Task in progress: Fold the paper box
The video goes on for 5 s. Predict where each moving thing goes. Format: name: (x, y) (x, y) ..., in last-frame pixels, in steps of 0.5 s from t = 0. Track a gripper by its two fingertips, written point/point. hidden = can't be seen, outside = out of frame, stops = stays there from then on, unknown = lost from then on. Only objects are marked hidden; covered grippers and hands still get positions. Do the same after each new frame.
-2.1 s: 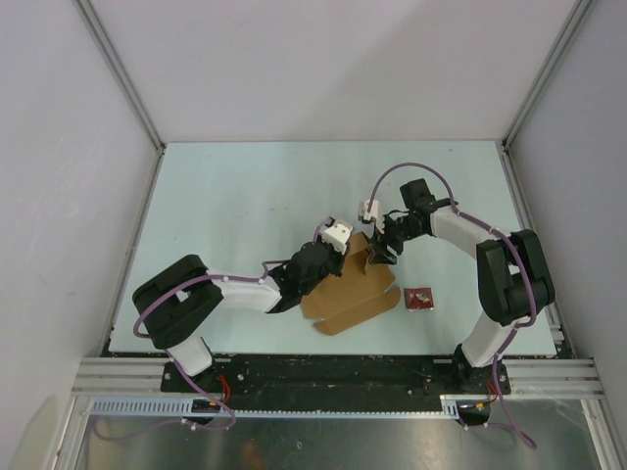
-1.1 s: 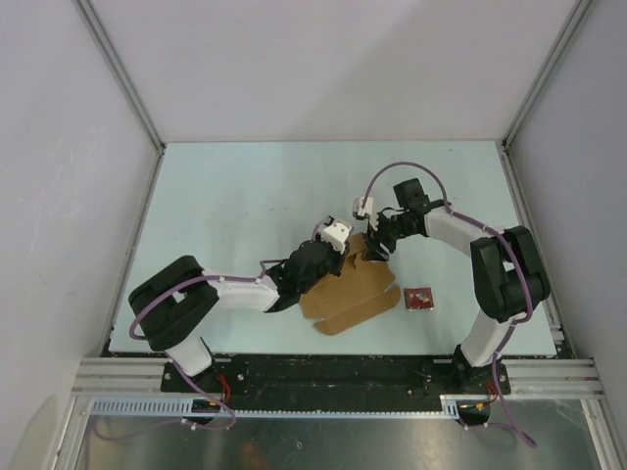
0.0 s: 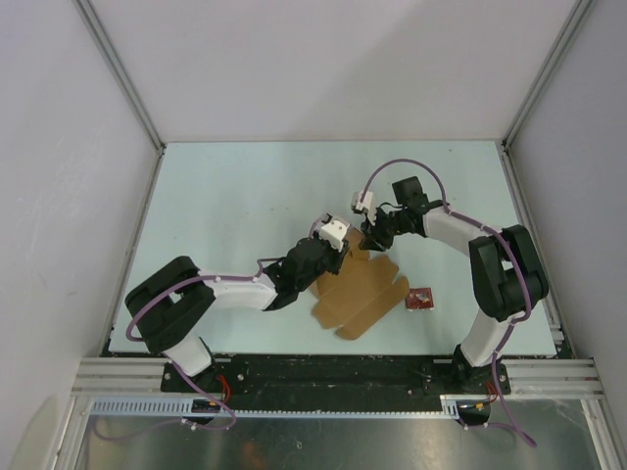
brown cardboard box: (358, 284) (370, 281) stops
robot's left gripper: (342, 242)/(349, 247) (342, 242)/(348, 247) (337, 241)/(344, 245) (337, 241)/(344, 245) (337, 241)/(343, 245) (341, 233)/(347, 237) (354, 226)/(359, 230) (361, 230)/(366, 234) (364, 230)/(369, 233) (358, 233)/(362, 237) (343, 230)/(349, 234)
robot's right gripper: (360, 247)/(361, 241) (359, 241)/(360, 239) (360, 240)/(360, 239) (359, 244)/(361, 238) (359, 247)/(363, 235) (379, 242)/(386, 225) (392, 232)/(397, 220) (393, 231)/(399, 220) (393, 232)/(399, 221) (393, 232)/(398, 220) (406, 232)/(418, 222)

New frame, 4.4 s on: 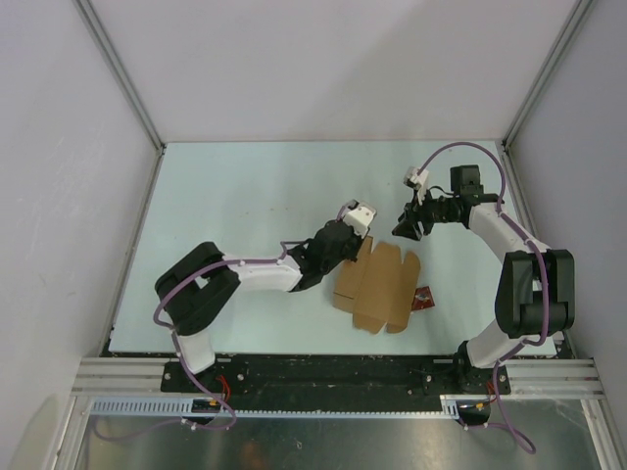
brown cardboard box: (375, 282) (374, 282) (374, 281) (373, 281) (373, 281) (371, 282) (370, 277) (368, 257) (371, 239) (359, 238) (338, 227)
robot's left gripper: (359, 233)/(364, 236) (345, 229)/(350, 233) (346, 233)/(352, 237) (342, 238)/(348, 242) (342, 239)/(347, 243) (340, 239)/(345, 243) (338, 238)/(343, 242) (331, 240)/(337, 244) (324, 244)/(330, 248) (318, 245)/(324, 249) (312, 247)/(318, 251)
robot's right gripper: (393, 232)/(398, 220) (403, 231)/(414, 219) (414, 250)/(427, 246) (414, 262)/(425, 263) (407, 260)/(418, 262) (409, 261)/(414, 261) (411, 259)/(411, 259) (412, 230)/(412, 230) (411, 207)/(411, 207) (394, 205)/(394, 205) (374, 192)/(377, 187)

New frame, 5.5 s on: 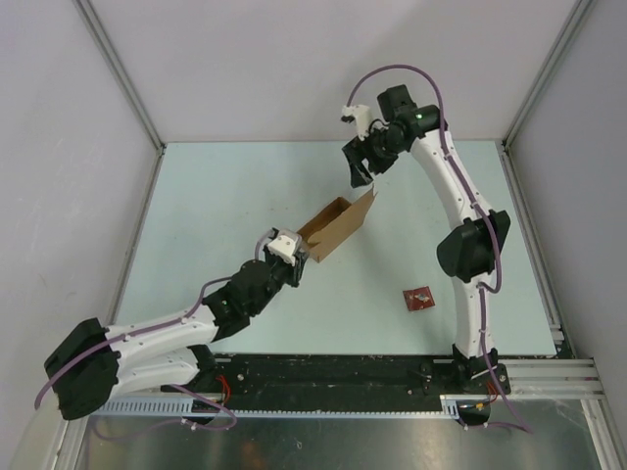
brown cardboard box: (335, 226) (335, 226) (335, 226) (337, 227) (340, 228) (349, 228) (355, 227) (357, 226) (357, 226) (359, 226) (356, 235)
robot's left gripper: (300, 247)/(308, 251) (274, 227)/(284, 230) (286, 199)/(292, 199) (295, 225)/(295, 225) (312, 240)/(312, 240) (327, 254)/(327, 254) (334, 259)/(334, 259) (332, 258)/(332, 258) (336, 257)/(336, 257) (343, 260)/(343, 260) (350, 276)/(350, 276)
robot's right gripper: (353, 186)/(368, 172) (373, 166)/(396, 158) (393, 196)/(414, 193) (399, 192)/(420, 189) (401, 195)/(421, 191) (409, 197)/(430, 194) (399, 203)/(412, 201) (383, 215)/(387, 214) (373, 225)/(374, 224) (367, 232)/(367, 232) (365, 249)/(366, 248)

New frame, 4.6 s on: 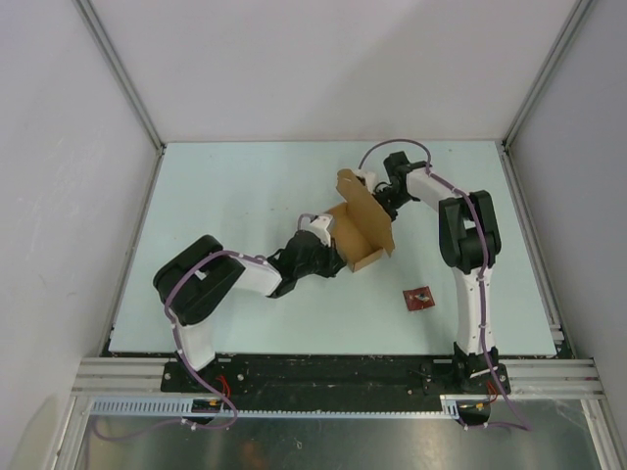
brown cardboard box: (360, 226) (354, 239) (349, 252) (346, 259) stops
small red packet: (419, 299) (419, 299) (419, 299) (419, 299) (419, 299) (419, 299) (419, 299) (419, 299) (419, 299) (424, 294) (441, 270)
robot's left gripper: (346, 263)/(346, 263) (350, 281)/(350, 281) (357, 297)/(357, 297) (354, 306)/(355, 307) (347, 315)/(351, 318) (339, 304)/(344, 309) (337, 302)/(342, 306) (337, 305)/(342, 309) (337, 304)/(342, 308) (336, 303)/(342, 307) (332, 298)/(338, 301)
robot's right gripper: (367, 235)/(368, 235) (364, 251)/(364, 251) (362, 263)/(362, 262) (361, 255)/(362, 253) (410, 217)/(420, 213) (429, 269)/(445, 265) (426, 277)/(438, 274) (425, 287)/(435, 282) (420, 291)/(429, 287) (423, 293)/(423, 293) (445, 265)/(445, 265)

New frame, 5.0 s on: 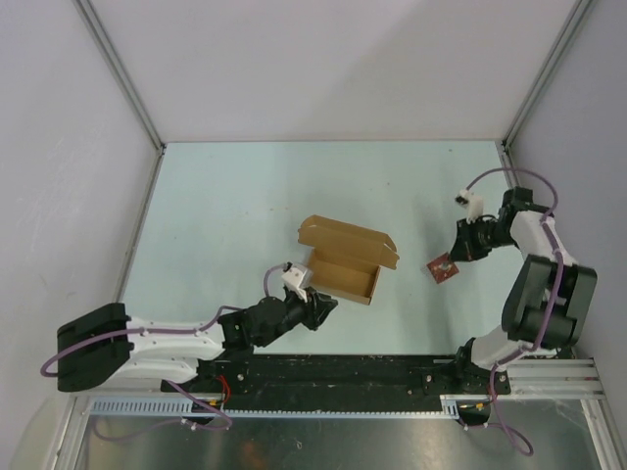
small red packet: (443, 268) (427, 213) (377, 224) (349, 262) (342, 279) stops
robot's left gripper: (331, 297)/(337, 301) (304, 279)/(310, 281) (278, 270)/(287, 272) (272, 268)/(281, 269) (263, 256)/(274, 257) (250, 201)/(261, 199) (285, 206)/(285, 206) (298, 216)/(298, 216) (308, 242)/(308, 242) stops
robot's right gripper: (448, 259)/(448, 259) (446, 196)/(446, 196) (370, 221)/(370, 221) (351, 237)/(354, 230) (368, 228)/(377, 213) (404, 210)/(419, 200) (417, 219)/(418, 219) (414, 245)/(414, 245) (407, 260)/(407, 260) (401, 266)/(401, 266) (398, 264)/(398, 264)

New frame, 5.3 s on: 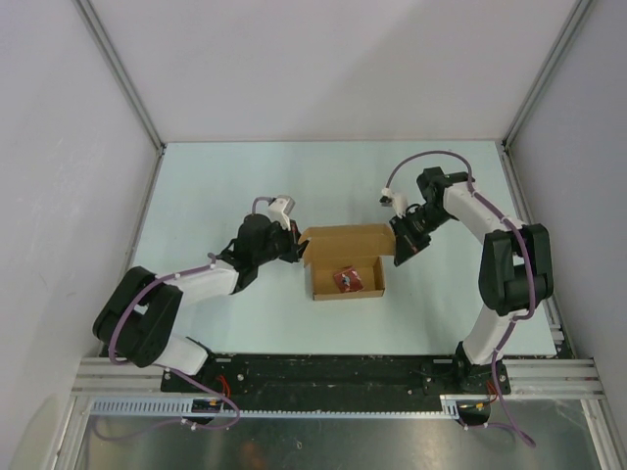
robot's left gripper: (313, 245)/(313, 245) (312, 246)/(312, 246) (307, 252)/(307, 252) (309, 254)/(309, 254) (312, 256)/(312, 256) (297, 251)/(297, 251) (295, 258)/(295, 258) (305, 266)/(305, 266) (308, 269)/(308, 269) (311, 268)/(311, 268) (317, 270)/(317, 270)
robot's right gripper: (396, 264)/(396, 264) (412, 241)/(412, 241) (406, 247)/(406, 247) (399, 252)/(399, 252) (395, 261)/(395, 261) (397, 261)/(397, 261) (398, 259)/(398, 259) (394, 262)/(394, 262) (388, 266)/(388, 266) (384, 269)/(384, 269) (381, 270)/(381, 270)

